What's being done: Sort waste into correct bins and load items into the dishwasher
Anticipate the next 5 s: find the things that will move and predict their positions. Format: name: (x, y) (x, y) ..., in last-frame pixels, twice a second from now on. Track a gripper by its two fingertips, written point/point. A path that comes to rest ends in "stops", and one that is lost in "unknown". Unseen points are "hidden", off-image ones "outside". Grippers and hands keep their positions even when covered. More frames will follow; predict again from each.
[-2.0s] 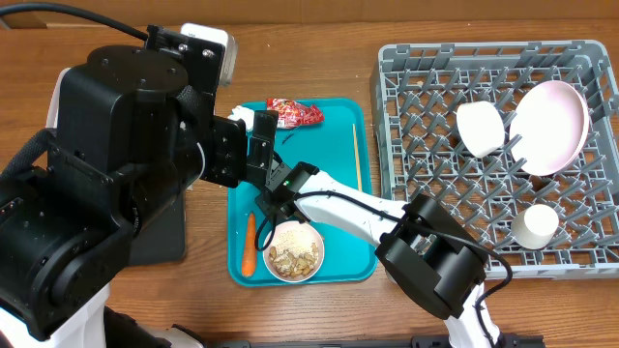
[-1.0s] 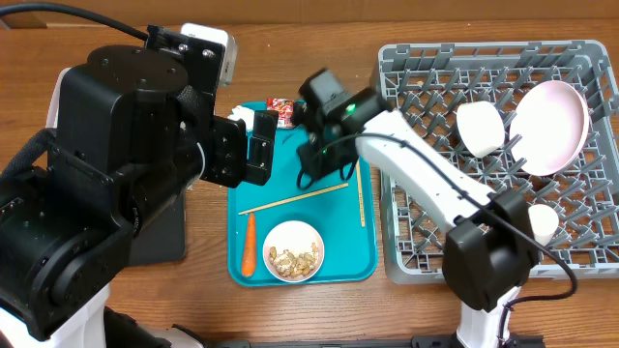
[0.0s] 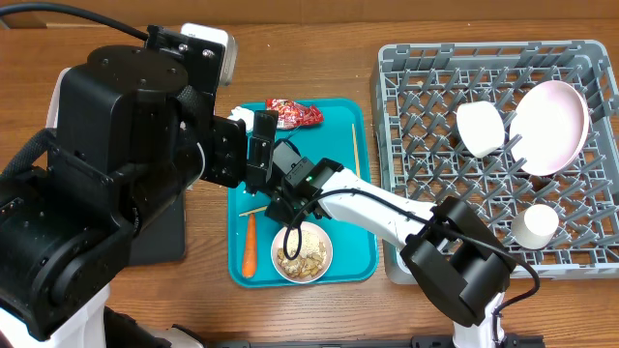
wooden chopstick: (293, 200) (293, 200) (293, 197) (293, 182) (298, 166) (308, 168) (313, 168) (312, 170) (301, 176) (283, 191) (273, 225)
robot's right gripper: (276, 215)/(284, 193) (292, 202)/(302, 180) (289, 207)/(297, 183) (300, 180)/(309, 168) (322, 180)/(327, 176) (329, 182)/(332, 180) (314, 177)/(330, 166) (312, 192)/(326, 182) (331, 195)/(331, 195) (338, 181)/(338, 181) (319, 170)/(334, 161)

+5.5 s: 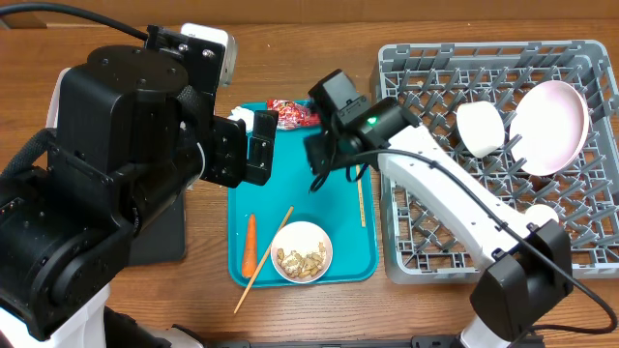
wooden chopstick: (359, 176) (359, 176) (352, 177) (345, 168) (355, 140) (382, 133) (386, 126) (310, 108) (326, 115) (342, 130) (345, 140)
robot's right gripper: (313, 162)/(338, 153) (340, 164)/(359, 160) (341, 172)/(359, 168) (339, 183)/(341, 182) (348, 149)/(349, 149) (429, 118)/(432, 118) (402, 139)/(422, 138) (383, 121)/(404, 120) (316, 128)/(337, 123) (326, 131)/(348, 134) (339, 134)/(344, 135)

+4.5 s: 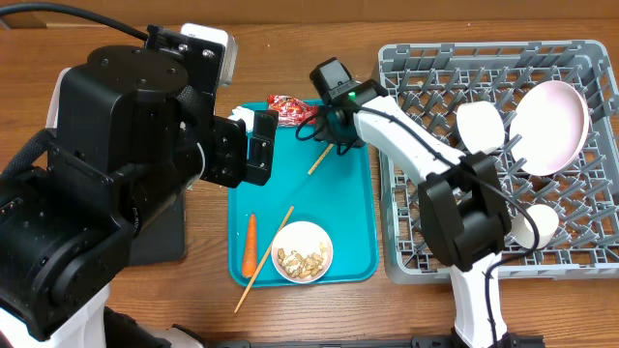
wooden chopstick: (342, 130) (345, 140) (350, 138) (365, 120) (394, 120) (396, 126) hidden hidden hidden hidden hidden
robot's left gripper: (199, 99)/(276, 118) (199, 99)/(276, 118) (199, 99)/(276, 118) (199, 99)/(276, 118) (199, 99)/(276, 118) (199, 99)/(276, 118) (199, 99)/(276, 118) (199, 99)/(276, 118) (220, 107)/(293, 129) (233, 112)/(303, 133) (276, 199)/(318, 209)
robot's right gripper: (326, 131)/(348, 134) (339, 134)/(344, 135) (350, 148)/(351, 148) (363, 120)/(366, 119) (399, 133)/(404, 132) (364, 148)/(388, 141) (304, 218)/(324, 208) (318, 226)/(343, 218) (320, 234)/(345, 227) (351, 173)/(382, 173) (452, 126)/(500, 145)

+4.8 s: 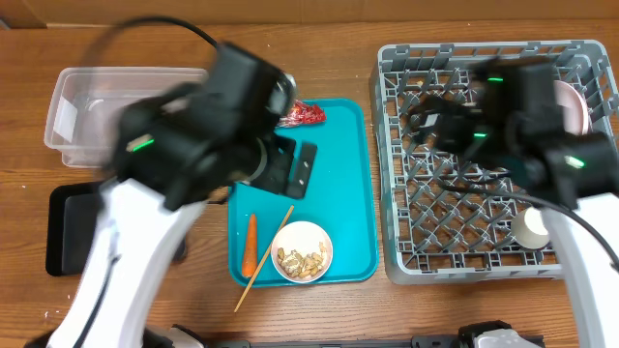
small pink bowl: (302, 252) (302, 252) (299, 250) (297, 249) (296, 249) (298, 251) (297, 254) (271, 243) (151, 261) (148, 288) (142, 257)
rice and peanut scraps: (301, 257) (301, 257) (299, 254) (297, 253) (296, 253) (298, 255) (297, 259) hidden hidden (155, 298) (142, 261)
robot's left gripper: (248, 160)/(308, 174) (319, 260)/(344, 272) (329, 266)/(344, 271) (332, 265)/(345, 269) (318, 246)/(343, 253) (325, 256)/(343, 260) (325, 262)/(325, 262) (310, 245)/(310, 245) (192, 253)/(192, 253) (182, 261)/(183, 261) (169, 231)/(170, 231)
robot's right gripper: (417, 130)/(466, 142) (454, 130)/(503, 149) (446, 140)/(493, 161) (445, 140)/(493, 162) (445, 143)/(492, 164) (445, 144)/(493, 165) (445, 147)/(493, 168) stops

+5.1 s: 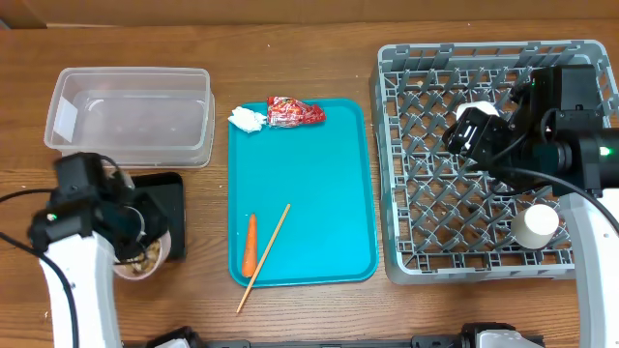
small pink bowl: (138, 247) (133, 203) (132, 198) (139, 196) (204, 168) (269, 141) (342, 105) (401, 90) (422, 104) (435, 106) (434, 111)
rice and peanut scraps: (138, 252) (130, 215) (136, 226) (130, 231) stops
robot's left gripper: (165, 224)/(165, 223) (148, 187)/(148, 187) (132, 188)/(132, 188) (127, 190)/(127, 190) (146, 188)/(146, 188) (227, 140)/(227, 140) (368, 108)/(368, 108) (422, 93)/(422, 93) (436, 114)/(436, 114) (445, 107)/(446, 107) (445, 108)/(445, 108)
robot's right gripper: (445, 150)/(493, 172) (445, 153)/(493, 175) (447, 153)/(495, 174) (447, 152)/(495, 174) (447, 153)/(495, 175) (451, 148)/(499, 171) (504, 137)/(544, 175) (504, 135)/(542, 174) (502, 140)/(541, 179) stops

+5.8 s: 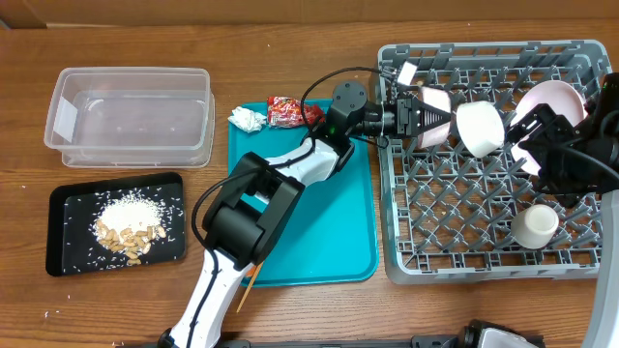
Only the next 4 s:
small pink bowl: (433, 118) (416, 119) (403, 111) (406, 99) (415, 86) (418, 82) (418, 82) (413, 84) (411, 84)
grey dish rack: (498, 160) (494, 160) (486, 158) stops
robot's left gripper: (447, 118)/(449, 117) (419, 104)/(431, 93) (400, 99)/(410, 82) (392, 93)/(406, 63) (387, 98)/(404, 71) (413, 43)/(419, 44) (418, 80)/(421, 80) (398, 110)/(398, 110) (393, 111)/(393, 111)

